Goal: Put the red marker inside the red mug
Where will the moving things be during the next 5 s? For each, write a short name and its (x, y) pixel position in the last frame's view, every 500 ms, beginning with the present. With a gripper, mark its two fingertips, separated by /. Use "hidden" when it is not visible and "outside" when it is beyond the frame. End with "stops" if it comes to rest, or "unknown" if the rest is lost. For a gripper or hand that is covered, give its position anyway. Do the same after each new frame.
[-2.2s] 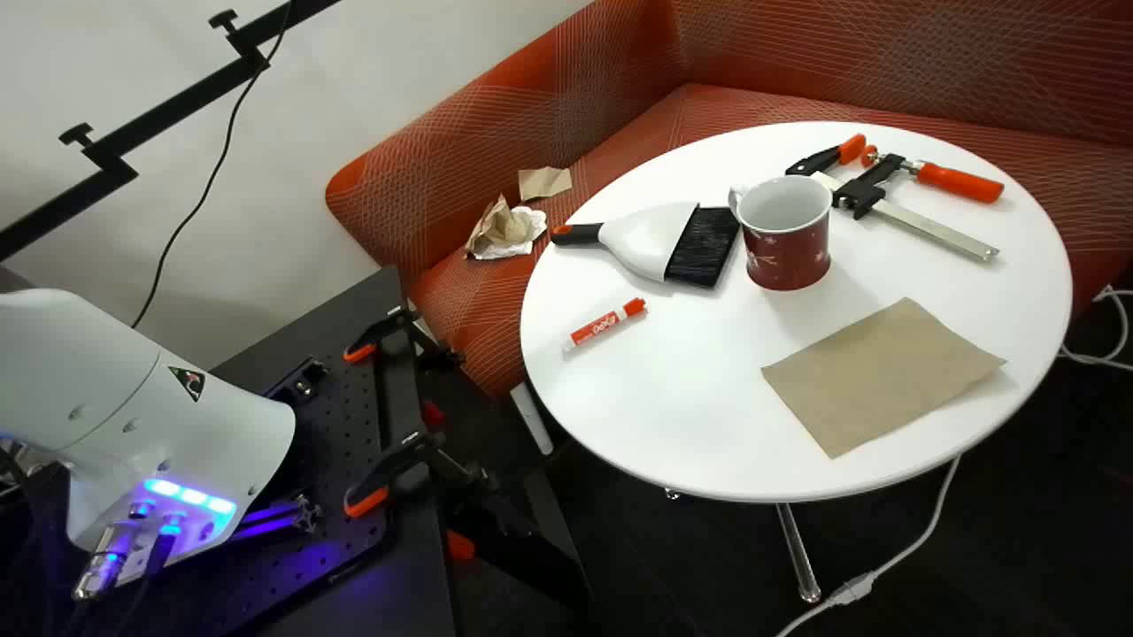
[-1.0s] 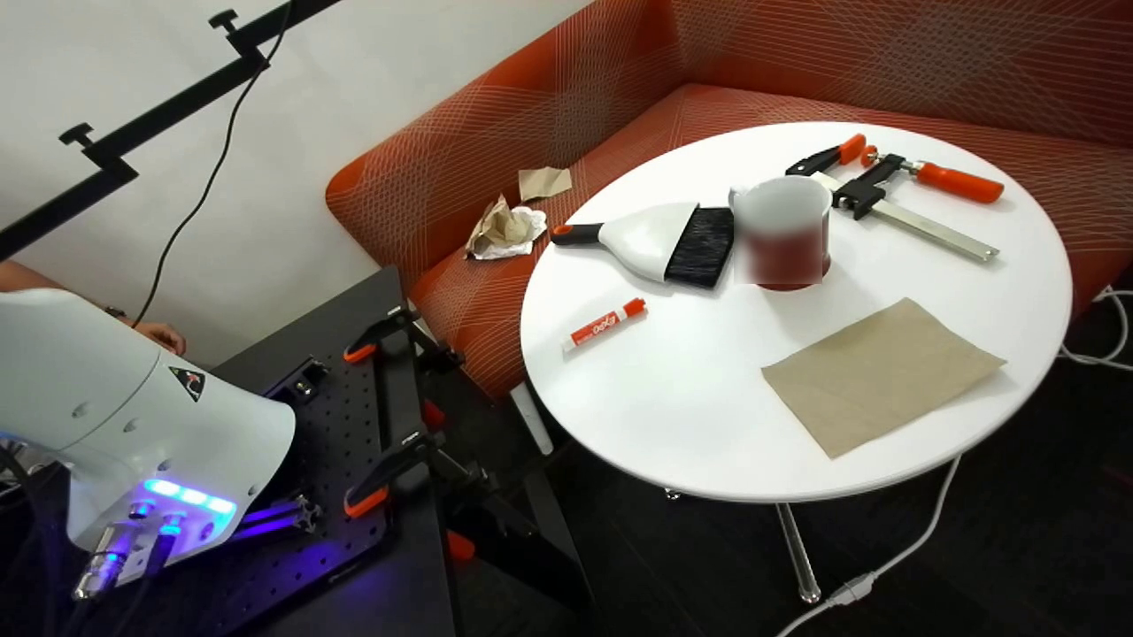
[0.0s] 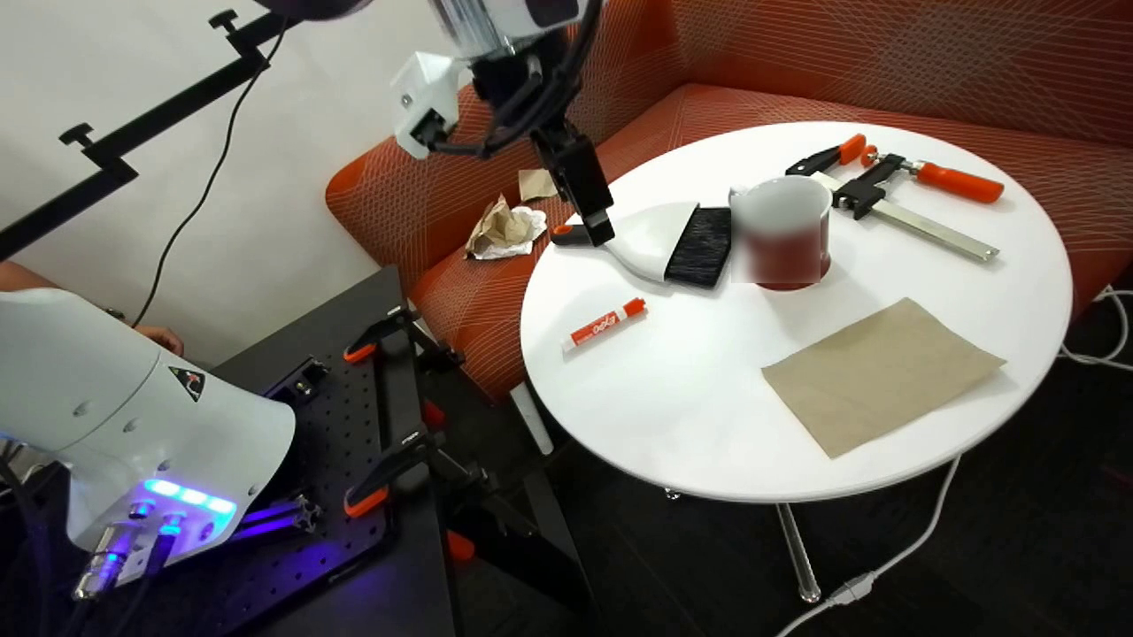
red marker: (604, 326) (604, 326) (604, 326) (604, 326) (604, 326) (604, 326) (608, 311) (617, 276) (628, 225) (642, 150) (649, 117)
gripper: (605, 237)/(573, 198) (610, 246)/(578, 206) (620, 279)/(588, 240) (643, 324)/(613, 281) (649, 340)/(619, 297) (642, 335)/(614, 297) (634, 328)/(624, 313) (641, 296)/(634, 288) (651, 202)/(644, 196) (673, 111)/(664, 107) (679, 104)/(670, 100)

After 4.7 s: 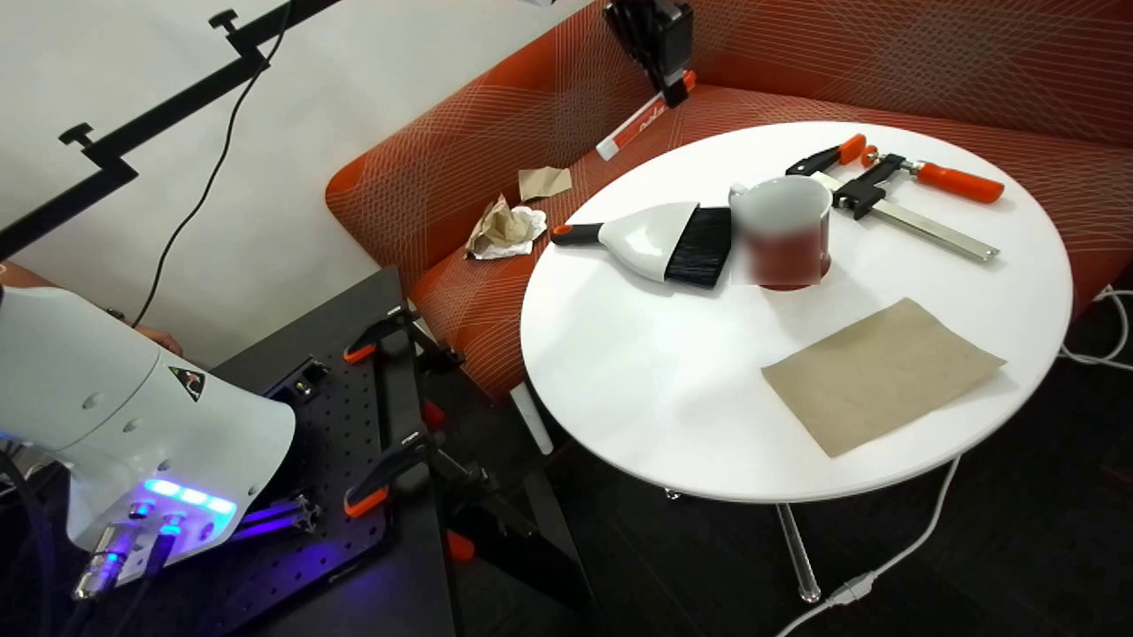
red marker: (648, 115) (650, 118) (687, 111) (727, 103) (754, 89) (781, 74) (810, 82) (819, 115) (806, 143) (797, 166) (795, 182)
gripper: (679, 100)/(670, 97) (680, 104)/(671, 100) (724, 91)/(717, 89) (755, 83)/(749, 82) (795, 41)/(791, 41) (804, 42)/(800, 41) (836, 47)/(833, 45) (838, 88)/(839, 85) (824, 119)/(826, 115) (813, 146)/(813, 142) (799, 173)/(799, 166)

